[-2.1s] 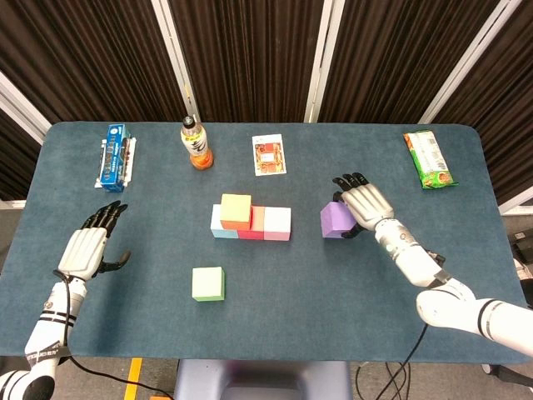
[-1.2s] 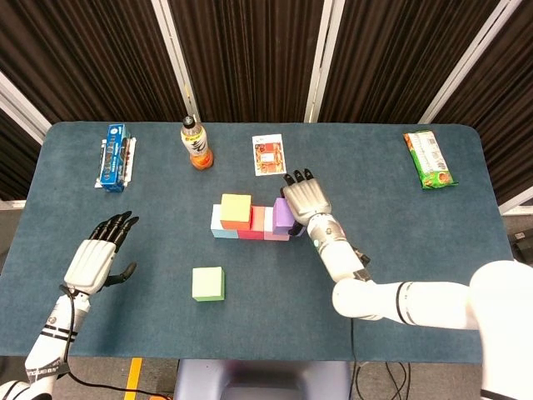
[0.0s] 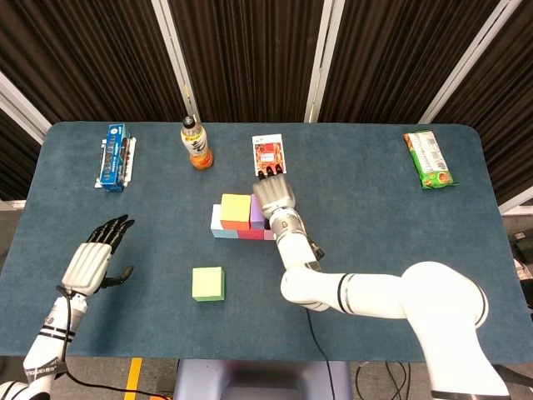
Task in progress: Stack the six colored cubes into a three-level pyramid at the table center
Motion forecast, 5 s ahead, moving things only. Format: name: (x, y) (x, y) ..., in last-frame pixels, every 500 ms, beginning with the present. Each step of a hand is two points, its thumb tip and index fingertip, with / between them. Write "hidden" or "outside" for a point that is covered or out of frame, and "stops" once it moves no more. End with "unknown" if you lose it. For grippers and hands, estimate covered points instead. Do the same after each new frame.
left robot hand: (132, 267)/(134, 220) (133, 267)/(135, 220) (134, 267)/(135, 221) (134, 268)/(135, 222) (134, 268)/(135, 222) (134, 268)/(135, 223) (134, 270)/(136, 224) (141, 274)/(146, 228) (159, 290)/(170, 245) (194, 307)/(212, 263) (207, 302)/(224, 262)
right robot hand: (266, 227)/(260, 173) (263, 228)/(256, 174) (264, 228)/(257, 174) (264, 228)/(257, 174) (264, 228)/(258, 174) (267, 229)/(259, 178) (278, 231)/(265, 181) (306, 223)/(296, 171) (322, 224)/(314, 174) (358, 230)/(355, 179) (380, 239)/(380, 188)

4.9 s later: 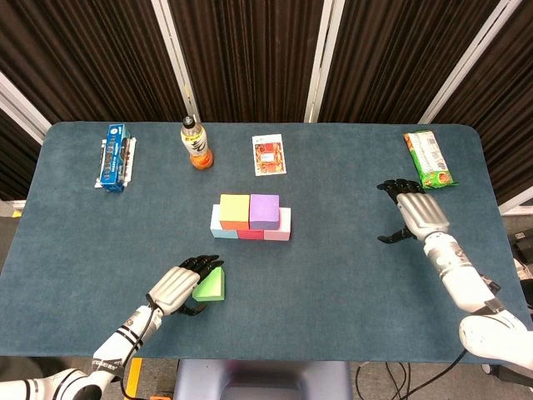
green cube: (208, 283) (210, 282) (205, 243) (235, 210) (249, 201) (251, 201) (248, 201) stops
left robot hand: (206, 304)/(224, 262) (213, 293)/(222, 265) (206, 257)/(218, 224) (236, 224)/(252, 194) (251, 214)/(268, 186) (252, 212)/(268, 186) (250, 212)/(266, 185) (249, 212)/(264, 185) (247, 212)/(263, 185) (247, 212)/(264, 182) (247, 212)/(266, 176)
right robot hand: (378, 238)/(377, 187) (388, 242)/(390, 191) (420, 244)/(426, 191) (432, 245)/(442, 192) (437, 242)/(449, 188) (440, 242)/(453, 188) (439, 241)/(452, 187) (440, 241)/(453, 187) (439, 241)/(453, 187) (440, 239)/(454, 184) (440, 239)/(456, 183)

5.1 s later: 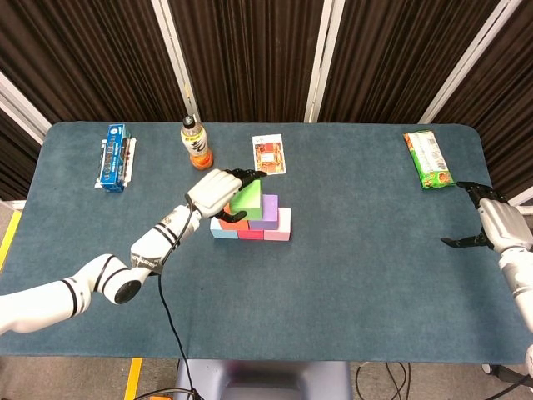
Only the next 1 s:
left robot hand: (247, 212)/(266, 174) (235, 209)/(256, 162) (189, 208)/(199, 157)

